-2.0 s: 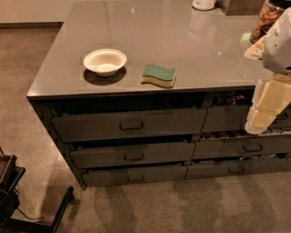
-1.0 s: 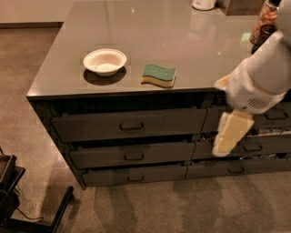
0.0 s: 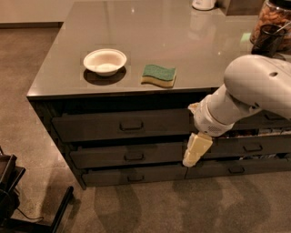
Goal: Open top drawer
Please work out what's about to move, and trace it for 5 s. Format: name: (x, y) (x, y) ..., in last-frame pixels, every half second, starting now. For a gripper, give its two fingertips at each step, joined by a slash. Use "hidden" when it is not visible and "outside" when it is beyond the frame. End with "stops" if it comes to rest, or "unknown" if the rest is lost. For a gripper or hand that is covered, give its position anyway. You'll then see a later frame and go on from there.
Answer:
white gripper with tan fingers: (189, 107)/(187, 164) (187, 107)/(186, 164) (181, 104)/(181, 160) (176, 103)/(176, 155) (173, 103)/(173, 153) (171, 104)/(172, 151) (166, 103)/(169, 148) (165, 104)/(168, 147) (165, 105)/(168, 147) (167, 106)/(169, 147) (168, 107)/(170, 148)

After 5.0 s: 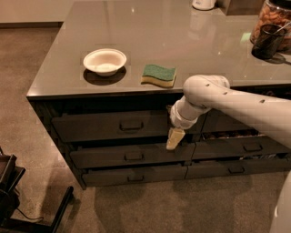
dark gray drawer: (129, 125) (129, 125) (129, 125) (129, 126) (129, 128) (129, 131) stops
white gripper with tan fingers: (168, 107)/(170, 148) (167, 107)/(168, 137) (167, 107)/(167, 132) (167, 108)/(167, 130) (167, 112)/(168, 132) (167, 116)/(168, 133) (167, 118)/(168, 135) (167, 118)/(168, 135) (166, 118)/(167, 135) (166, 117)/(172, 146) (165, 116)/(177, 157)

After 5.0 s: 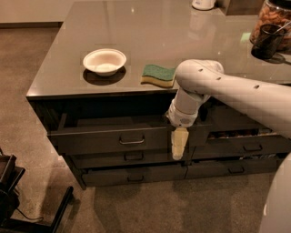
dark gray drawer: (129, 133) (129, 134) (128, 135) (128, 136) (129, 139) stops
white gripper with tan fingers: (165, 116)/(177, 157) (169, 118)/(179, 161) (173, 120)/(182, 165) (176, 123)/(184, 169) (177, 128)/(186, 171) (179, 127)/(186, 170) (181, 124)/(186, 168) (180, 123)/(183, 171) (178, 123)/(180, 172) (177, 122)/(177, 173) (170, 125)/(173, 175)

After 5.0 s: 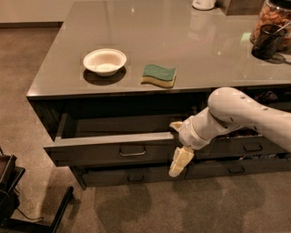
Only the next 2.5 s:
white gripper with tan fingers: (170, 125)/(173, 175) (169, 126)/(172, 175) (168, 126)/(171, 176) (171, 130)/(177, 180) (174, 134)/(182, 185) (176, 136)/(185, 187)

